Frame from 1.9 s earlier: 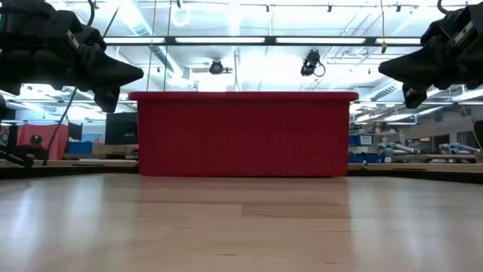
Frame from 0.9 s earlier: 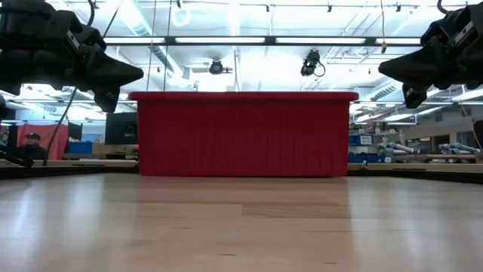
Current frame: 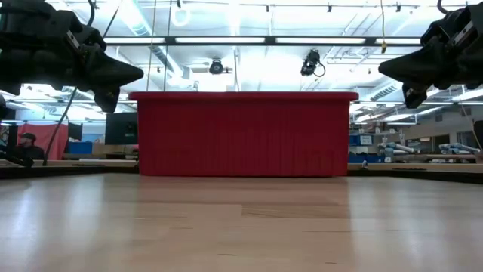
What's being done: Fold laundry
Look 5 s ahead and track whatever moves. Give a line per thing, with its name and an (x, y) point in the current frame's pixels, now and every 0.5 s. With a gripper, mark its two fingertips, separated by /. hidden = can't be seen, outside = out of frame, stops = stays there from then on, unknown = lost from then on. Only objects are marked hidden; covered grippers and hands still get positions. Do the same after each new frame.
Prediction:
black t-shirt: hidden hidden hidden hidden hidden hidden hidden (241, 89) (240, 71) (238, 54) (208, 56)
robot's left gripper: (144, 76)/(143, 74) (145, 48)/(144, 46) (175, 59)/(175, 57) (207, 87)/(210, 85) (239, 107)/(243, 105) (236, 129)/(235, 134) (243, 101)/(243, 102) (235, 30)/(235, 30) outside outside outside
robot's right gripper: (380, 69)/(378, 72) (380, 69)/(378, 72) (387, 45)/(388, 47) (390, 75)/(391, 77) (373, 78)/(373, 79) (332, 75)/(332, 75) (306, 72)/(308, 73) (308, 74)/(308, 75) (304, 68)/(304, 69) (292, 53)/(293, 57) (299, 52)/(301, 56)

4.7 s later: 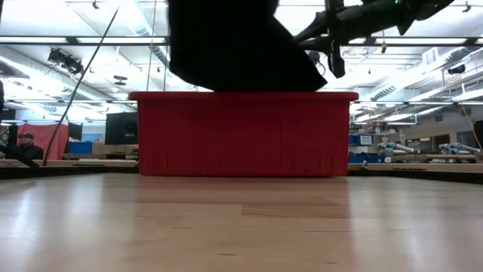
black t-shirt: (238, 47) (187, 63) (165, 102) (218, 153) (211, 159) (195, 166) (195, 166) (195, 166) (200, 166) (200, 151) (228, 72)
robot's left gripper: outside outside outside (191, 54)/(192, 53) (193, 110)/(205, 104) (196, 108)/(209, 102) (178, 108)/(194, 95) (148, 151)/(162, 140) (164, 142)/(166, 139) (165, 90)/(165, 90) (181, 8)/(181, 7)
robot's right gripper: (289, 44)/(290, 48) (314, 58)/(316, 63) (332, 51)/(335, 57) (338, 116)/(344, 122) (319, 139)/(325, 143) (313, 131)/(317, 134) (282, 130)/(288, 138) (241, 113)/(248, 128) (228, 147)/(232, 154) (286, 106)/(286, 106) (319, 20)/(319, 21)

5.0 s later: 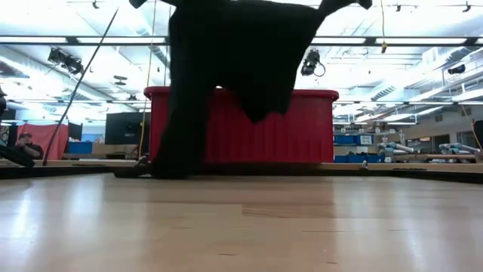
black t-shirt: (228, 72) (272, 99) (316, 126) (347, 148) (327, 153) (306, 157) (294, 160) (294, 160) (294, 160) (291, 153) (291, 155)
robot's left gripper: (181, 8)/(181, 7) (151, 103)/(159, 89) (194, 94)/(199, 85) (193, 109)/(201, 101) (189, 189)/(201, 180) (178, 110)/(185, 94) (224, 132)/(228, 126) (211, 173)/(215, 168) (210, 158)/(210, 158) (211, 101)/(212, 101) (206, 107)/(206, 107)
robot's right gripper: (319, 20)/(319, 21) (391, 74)/(391, 74) (450, 67)/(450, 67) (387, 79)/(392, 83) (339, 120)/(351, 126) (365, 145)/(373, 156) (352, 126)/(354, 139) (373, 128)/(374, 142) (373, 136)/(375, 145) (373, 127)/(375, 138) (369, 155)/(370, 163)

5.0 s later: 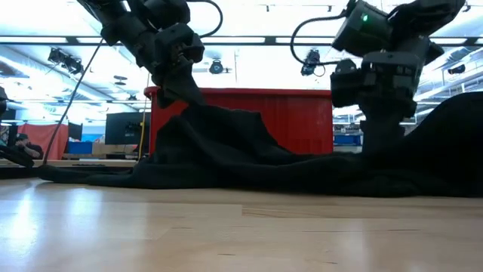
black t-shirt: (291, 155) (287, 127) (270, 94) (257, 81) (245, 83) (238, 116) (226, 189) stops
robot's left gripper: (206, 107)/(206, 107) (198, 53)/(198, 53) outside outside outside outside (155, 76)/(168, 60) (186, 123)/(195, 113) (182, 153)/(187, 143) (174, 187)/(177, 180) (184, 185)/(184, 185)
robot's right gripper: (369, 155)/(370, 163) (358, 72)/(358, 72) outside outside outside outside (367, 65)/(371, 81) (322, 121)/(329, 125) (318, 165)/(328, 166) (325, 179)/(335, 179) (333, 182)/(333, 182)

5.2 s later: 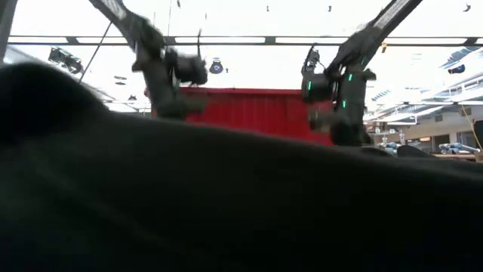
black t-shirt: (226, 187) (241, 170) (249, 160) (254, 142) (266, 90) (270, 83) (277, 114) (285, 146) (291, 171) stops
robot's left gripper: (183, 157)/(183, 157) (201, 50)/(201, 50) (191, 14)/(191, 14) (195, 11)/(195, 11) outside outside outside (209, 82)/(209, 82) (177, 117)/(182, 114) (144, 114)/(139, 103) (124, 141)/(104, 139)
robot's right gripper: (342, 168)/(343, 168) (355, 72)/(355, 72) (342, 9)/(342, 9) outside outside outside outside (361, 97)/(362, 98) (367, 114)/(377, 117) (429, 106)/(429, 116) outside

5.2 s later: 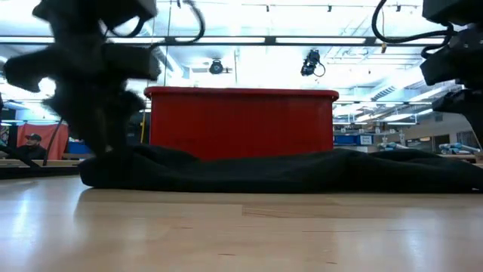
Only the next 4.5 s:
black t-shirt: (291, 171) (291, 171) (291, 168) (285, 142) (267, 99) (255, 90) (252, 91) (251, 118) (253, 145) (253, 162)
robot's left gripper: (122, 158)/(103, 158) (99, 182)/(88, 183) (99, 181)/(99, 181) (97, 60)/(97, 60) outside outside outside (34, 42)/(34, 42) (118, 117)/(118, 117) (131, 147)/(135, 147)
robot's right gripper: outside outside outside outside outside outside (423, 21)/(423, 21) (464, 56)/(464, 57) (395, 112)/(396, 112) (382, 145)/(388, 147)

